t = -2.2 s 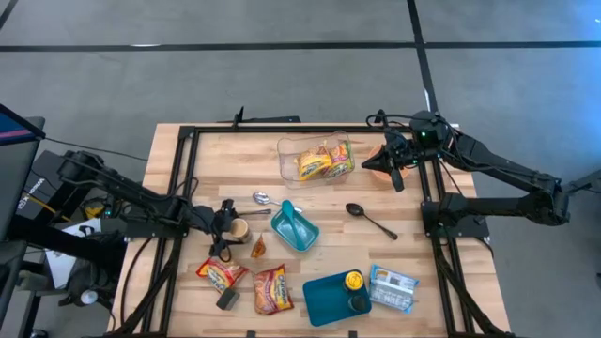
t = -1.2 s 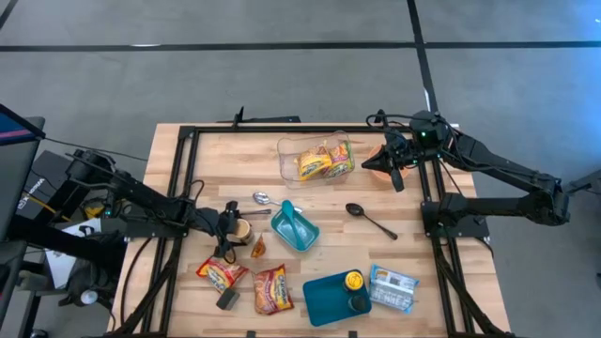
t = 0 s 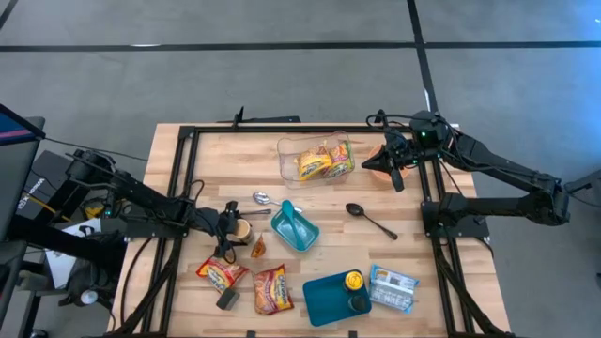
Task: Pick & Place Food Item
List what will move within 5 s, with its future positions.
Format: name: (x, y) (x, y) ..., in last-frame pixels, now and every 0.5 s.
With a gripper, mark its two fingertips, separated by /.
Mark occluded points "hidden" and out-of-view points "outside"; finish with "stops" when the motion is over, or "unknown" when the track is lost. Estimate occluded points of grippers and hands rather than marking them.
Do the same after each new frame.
jar with tan lid: (243, 231) (243, 231) (244, 231) (249, 231) (252, 226) (259, 218) (266, 208) (267, 199) (269, 189) (279, 185) (296, 185)
robot's left gripper: (251, 228)/(247, 244) (251, 228)/(247, 244) (251, 228)/(247, 244) (258, 227)/(255, 244) (259, 221)/(258, 238) (268, 214)/(267, 231) (278, 201)/(280, 220) (281, 182)/(285, 198) (281, 180)/(285, 195) (283, 178)/(287, 192) (305, 184)/(308, 199)

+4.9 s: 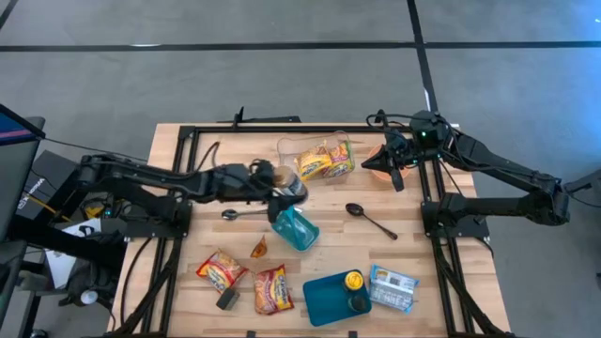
jar with tan lid: (291, 185) (315, 186) (332, 186) (336, 187) (336, 179) (337, 178) (337, 178) (337, 182) stops
robot's left gripper: (299, 183)/(303, 197) (323, 185)/(326, 199) (339, 186)/(343, 200) (343, 186)/(347, 200) (342, 180)/(347, 193) (344, 178)/(348, 192) (344, 179)/(348, 193) stops
robot's right gripper: (362, 166)/(362, 166) (362, 167)/(362, 167) (361, 168)/(361, 168) (361, 171)/(361, 170) (362, 178)/(360, 167) (361, 180)/(358, 161) (354, 183)/(351, 165) (346, 185)/(341, 167) (339, 190)/(333, 173) (335, 195)/(330, 177) (334, 190)/(330, 175)

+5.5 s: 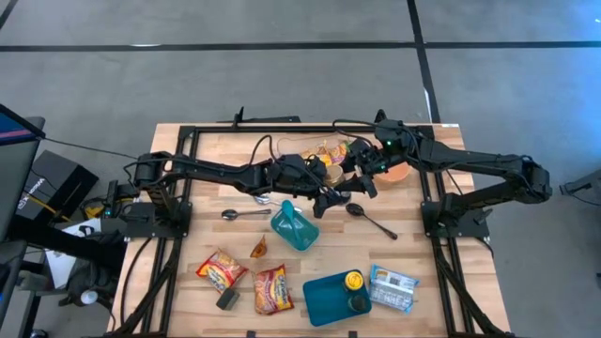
jar with tan lid: (336, 184) (336, 184) (336, 184) (336, 184) (336, 184) (336, 185) (340, 184) (352, 177) (360, 175) (362, 185) (362, 202)
robot's left gripper: (343, 184)/(347, 197) (343, 183)/(347, 197) (343, 183)/(347, 197) (342, 184)/(346, 198) (342, 184)/(347, 197) (342, 183)/(347, 198) (341, 183)/(347, 201) (340, 182)/(345, 200) (337, 168)/(343, 182) (331, 146)/(337, 155) (327, 133)/(334, 140)
robot's right gripper: (334, 189)/(330, 176) (334, 190)/(330, 176) (334, 192)/(329, 176) (330, 193)/(325, 179) (330, 192)/(326, 179) (330, 192)/(326, 179) (332, 191)/(328, 179) (346, 180)/(343, 168) (354, 178)/(351, 165) (356, 192)/(350, 178) (359, 212)/(349, 196)

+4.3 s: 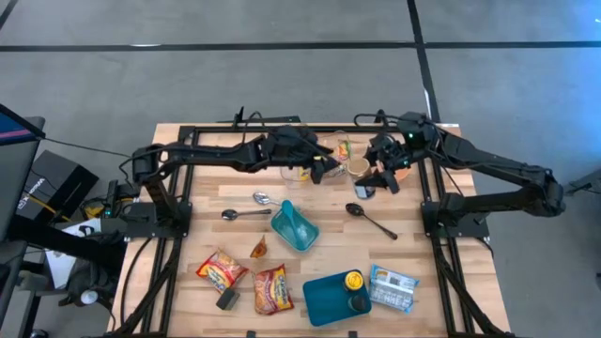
jar with tan lid: (362, 177) (362, 195) (362, 212) (360, 222) (351, 229) (342, 239) (334, 256) (330, 274) (329, 284) (329, 289) (326, 292)
robot's left gripper: (333, 153)/(340, 164) (328, 134)/(334, 142) (328, 134)/(334, 141) (328, 133)/(334, 141) (324, 134)/(330, 142) (303, 134)/(309, 144) (278, 125)/(283, 137) (268, 121)/(273, 132) stops
robot's right gripper: (355, 184)/(351, 171) (357, 203)/(349, 188) (364, 225)/(350, 208) (362, 236)/(347, 219) (356, 246)/(340, 229) (344, 255)/(327, 237) (337, 270)/(319, 254) (333, 291)/(315, 277) (336, 302)/(316, 290) (336, 304)/(316, 292) (332, 307)/(312, 296)

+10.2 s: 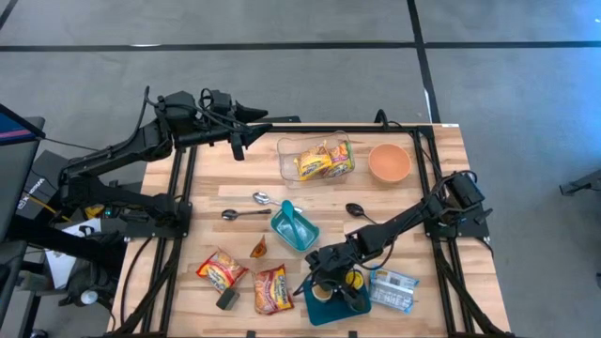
robot's right gripper: (325, 305)/(311, 289) (326, 307)/(309, 288) (325, 309)/(307, 288) (331, 307)/(311, 286) (332, 291)/(315, 267) (332, 271)/(316, 247) (330, 267)/(314, 243) (331, 267)/(314, 242) (319, 239)/(312, 227) (321, 190)/(321, 187) (349, 169)/(349, 168)

